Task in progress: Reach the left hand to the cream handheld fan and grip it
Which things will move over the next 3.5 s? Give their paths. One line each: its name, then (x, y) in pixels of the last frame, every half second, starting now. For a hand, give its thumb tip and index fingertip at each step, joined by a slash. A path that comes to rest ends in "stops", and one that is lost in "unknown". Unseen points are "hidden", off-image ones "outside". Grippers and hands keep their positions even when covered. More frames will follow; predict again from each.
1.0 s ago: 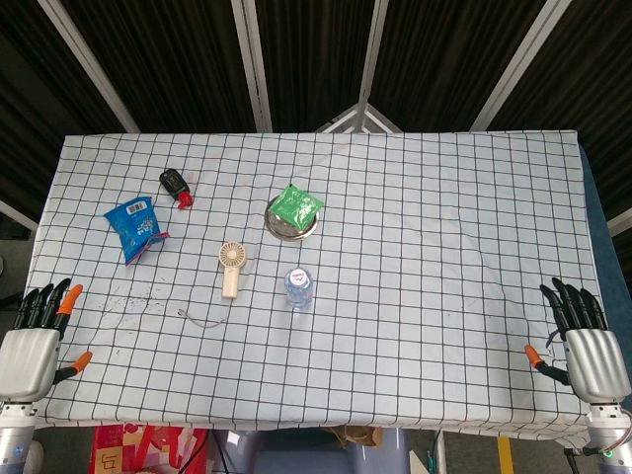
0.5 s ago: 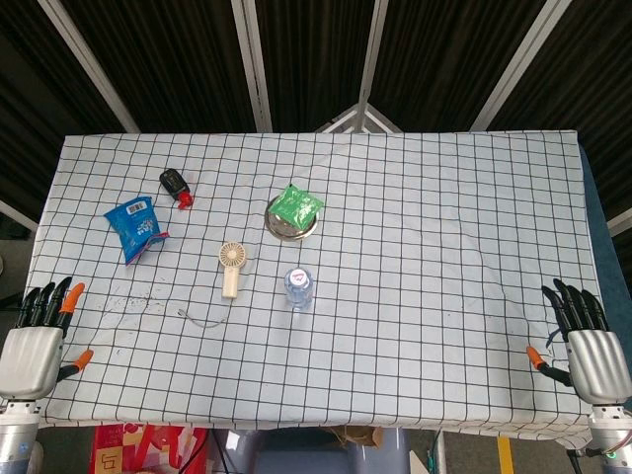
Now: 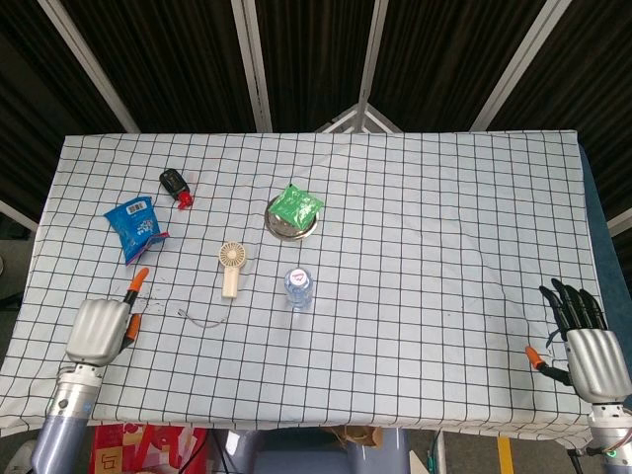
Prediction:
left robot hand: (137, 315)/(146, 269) (199, 305)/(210, 267) (215, 302)/(226, 269) (217, 301)/(229, 269) (217, 301)/(230, 268) (217, 302)/(230, 267) (219, 301)/(230, 265) (221, 299)/(231, 262)

